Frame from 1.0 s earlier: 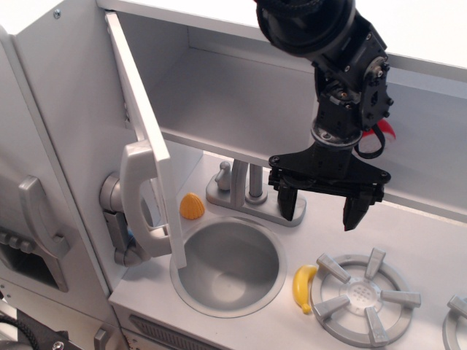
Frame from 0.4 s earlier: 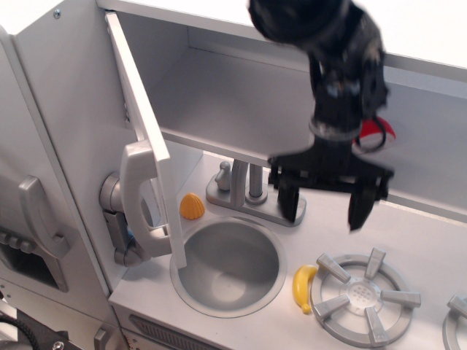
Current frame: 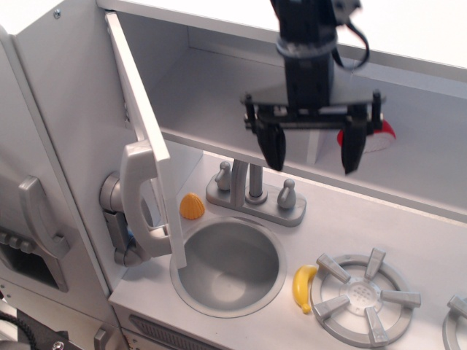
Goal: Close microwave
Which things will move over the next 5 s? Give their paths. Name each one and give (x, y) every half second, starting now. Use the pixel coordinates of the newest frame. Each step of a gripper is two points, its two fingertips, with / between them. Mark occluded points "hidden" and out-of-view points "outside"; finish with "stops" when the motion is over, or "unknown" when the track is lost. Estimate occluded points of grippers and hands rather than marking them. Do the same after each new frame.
white microwave door: (144, 144) (144, 144) (144, 144) (144, 144) (158, 143) (194, 123) (201, 120) (201, 120) (201, 120) (212, 105) (217, 94)
black robot gripper: (277, 170)/(349, 173) (166, 97)/(243, 89) (91, 58)/(166, 52) (104, 113)/(175, 111) (137, 135)/(204, 126) (194, 102)/(264, 87) (164, 79)/(242, 60) (152, 111)/(222, 101) (139, 142)/(203, 142) (172, 129)/(232, 124) (196, 125)/(256, 119)

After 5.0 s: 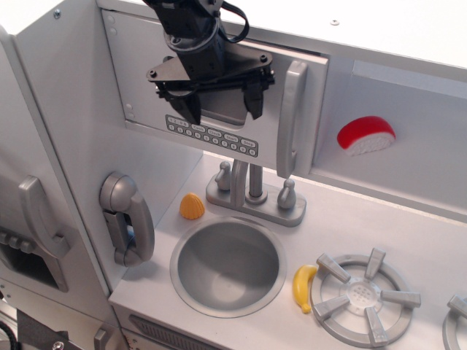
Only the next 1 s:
black robot gripper: (196, 125)/(256, 119) (176, 140)/(236, 136) (135, 168)/(197, 171)

